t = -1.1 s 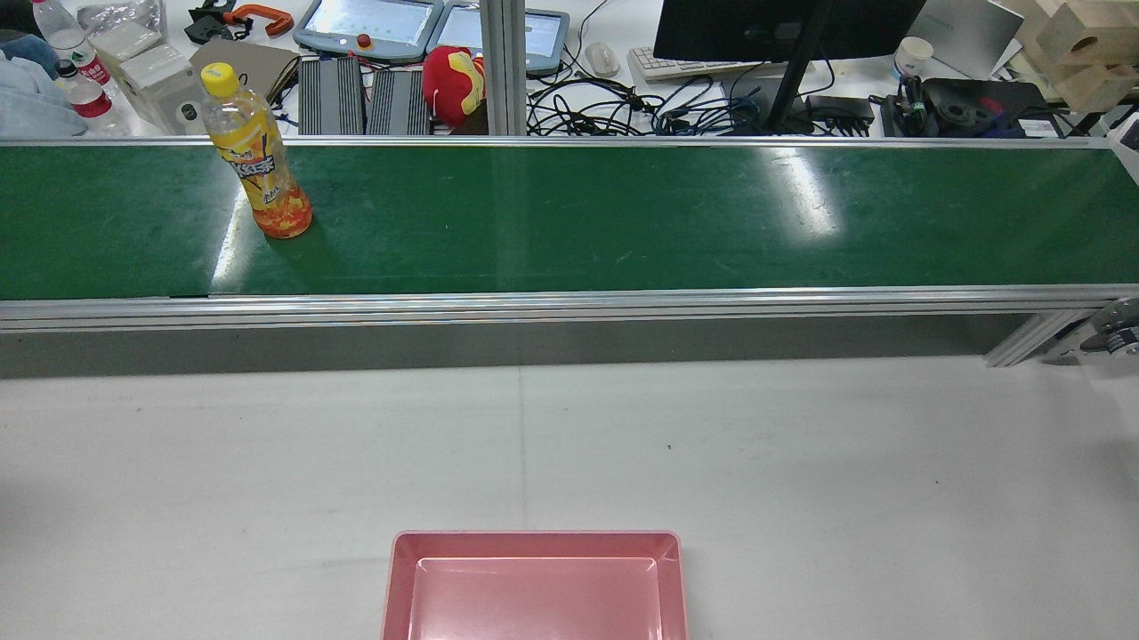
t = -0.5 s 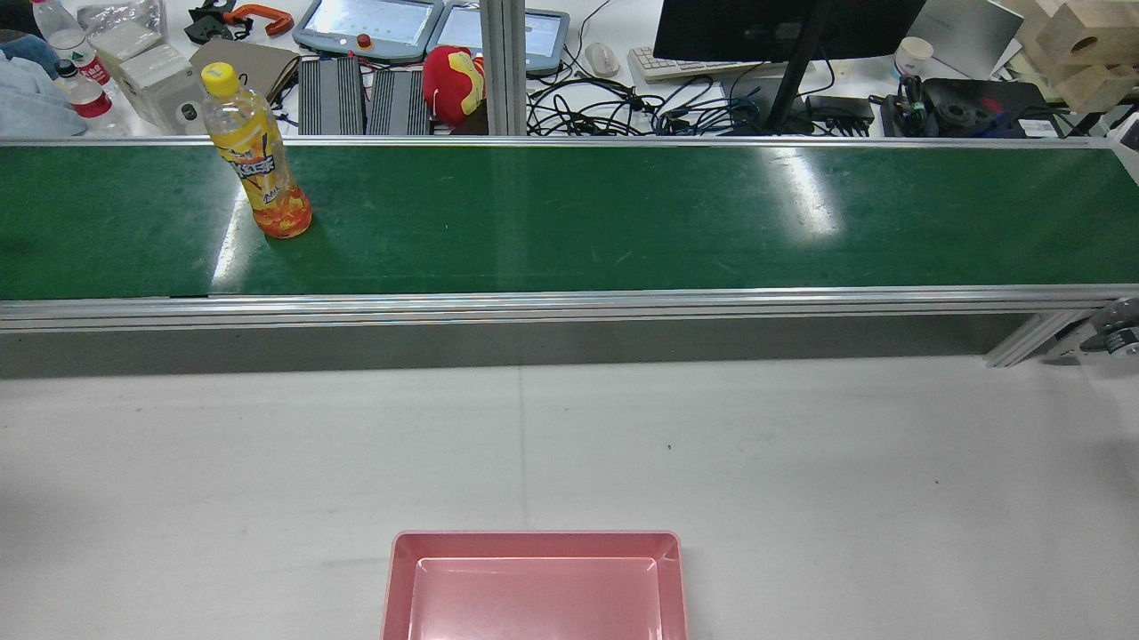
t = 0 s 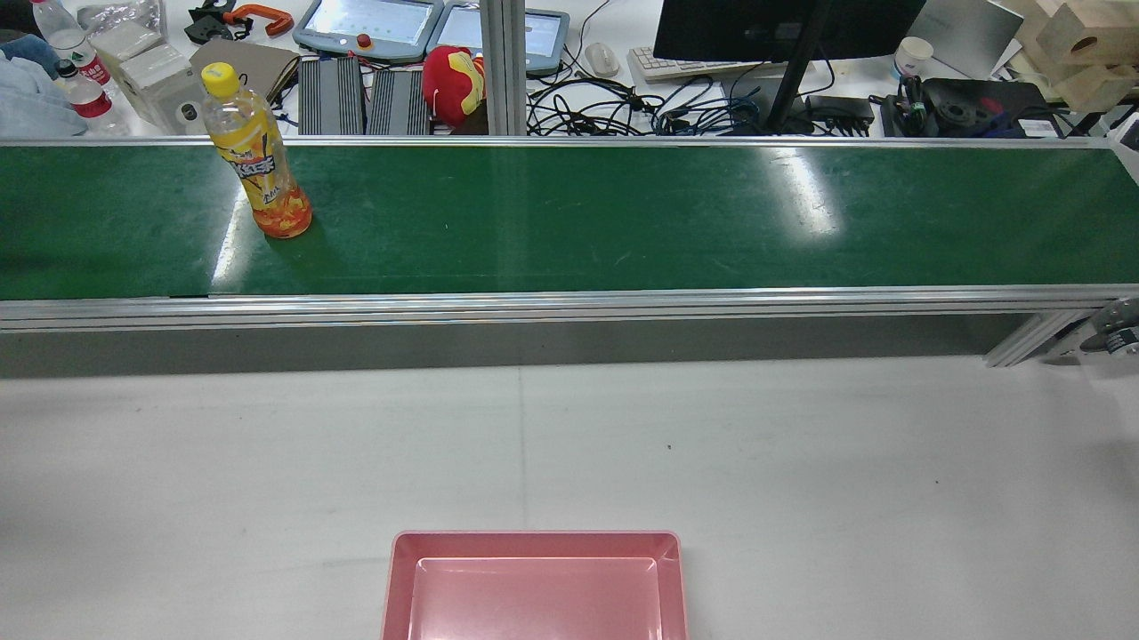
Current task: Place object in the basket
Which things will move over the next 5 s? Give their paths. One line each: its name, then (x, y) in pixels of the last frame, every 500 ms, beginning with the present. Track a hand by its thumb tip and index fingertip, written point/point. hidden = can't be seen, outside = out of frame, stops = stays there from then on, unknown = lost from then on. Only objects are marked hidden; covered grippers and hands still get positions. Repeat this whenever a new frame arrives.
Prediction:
yellow-capped orange drink bottle: (258, 156) (258, 156) (258, 156) (258, 156) (258, 156) (266, 153) (279, 161) (289, 178) (344, 252) (458, 424) (522, 545)
five-fingered robot hand: outside (74, 208)/(72, 66) (144, 201)/(132, 69) (213, 195)/(191, 73) (271, 188)/(252, 69) (309, 170)/(293, 71) (320, 169)/(311, 102) (319, 183)/(317, 150) (364, 262)/(366, 251) (476, 454)/(478, 444) (536, 587)/(558, 564)

